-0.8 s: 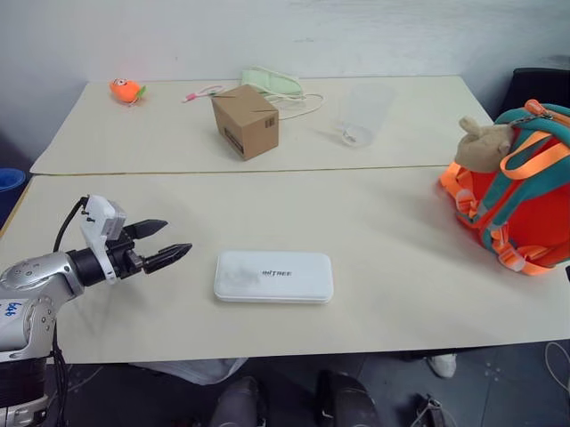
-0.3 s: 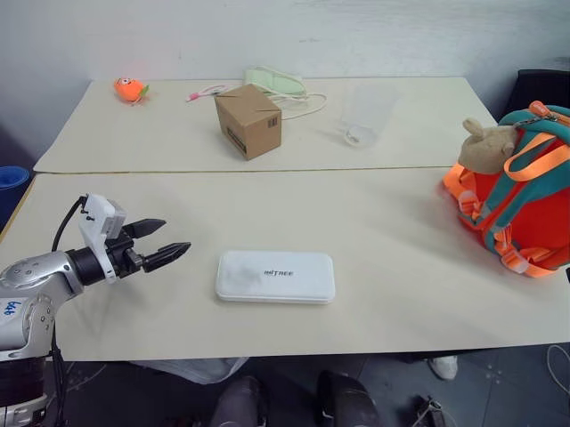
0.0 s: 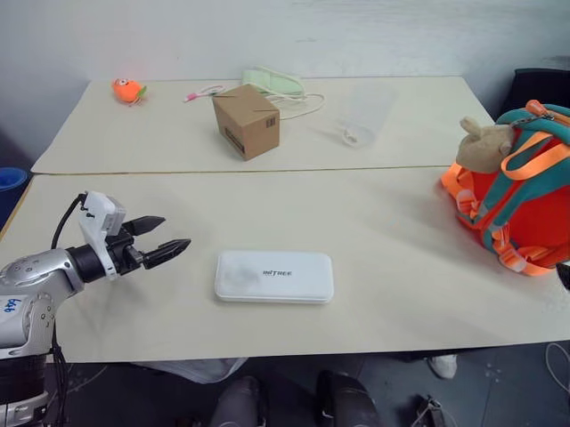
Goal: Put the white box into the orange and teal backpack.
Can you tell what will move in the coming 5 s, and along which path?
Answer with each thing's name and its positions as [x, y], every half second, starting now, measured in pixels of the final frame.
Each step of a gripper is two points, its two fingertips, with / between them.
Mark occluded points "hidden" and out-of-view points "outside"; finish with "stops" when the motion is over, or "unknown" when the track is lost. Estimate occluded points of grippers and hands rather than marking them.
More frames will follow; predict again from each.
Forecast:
white box: [274, 277] [290, 276] [297, 276] [298, 273] [296, 266] [291, 258] [295, 218] [303, 187] [314, 177] [376, 159] [385, 204]
orange and teal backpack: [527, 190] [527, 190] [527, 190] [527, 190] [527, 190] [527, 190] [504, 205] [475, 222] [455, 236] [476, 243] [472, 255]
beige plush zipper charm: [483, 147] [483, 147] [483, 147] [483, 147] [483, 147] [483, 147] [457, 172] [424, 203] [407, 236] [433, 238] [422, 264]
left gripper: [191, 241]/[166, 219] [224, 261]/[217, 253] [235, 275]/[230, 272] [261, 278]/[253, 278] [275, 272]/[267, 275] [268, 264]/[262, 269] [265, 233]/[258, 235] [269, 209]/[260, 207] [275, 204]/[265, 195] [328, 174]/[322, 153] [337, 213]/[338, 188]
right gripper: [556, 263]/[561, 264] [424, 270]/[427, 268] [371, 268]/[374, 266] [358, 267]/[361, 264] [398, 245]/[415, 244] [477, 208]/[519, 209] [453, 229]/[488, 211] [436, 266]/[464, 230] [427, 290]/[450, 242] [435, 312]/[463, 260] [427, 318]/[456, 266]

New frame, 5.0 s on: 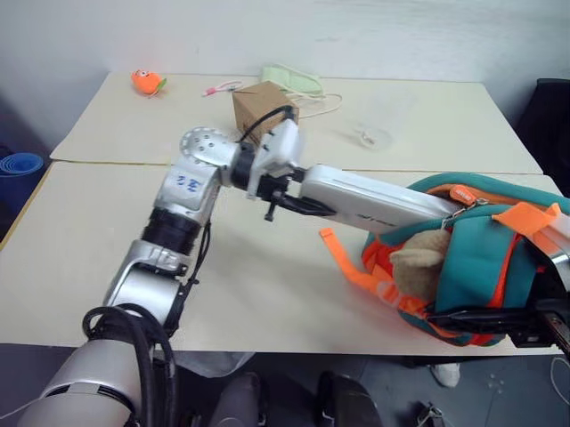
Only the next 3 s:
white box: [385, 204] [445, 213] hidden hidden hidden hidden hidden
orange and teal backpack: [472, 255] [468, 238] [472, 234] [476, 228] [476, 222] [476, 216] [474, 213]
beige plush zipper charm: [422, 264] [410, 242] [419, 222] [419, 211] [388, 220] [358, 229] [337, 232]
left gripper: [337, 213]/[338, 188] [419, 240]/[434, 189] [426, 238]/[430, 189] [430, 232]/[422, 193] [399, 235]/[394, 205] [368, 239]/[366, 217] [345, 241]/[345, 222]
right gripper: [427, 318]/[456, 266] [409, 291]/[442, 242] [410, 284]/[445, 238] [416, 276]/[452, 231] [424, 266]/[461, 226] [432, 256]/[469, 220] [435, 253]/[471, 218]

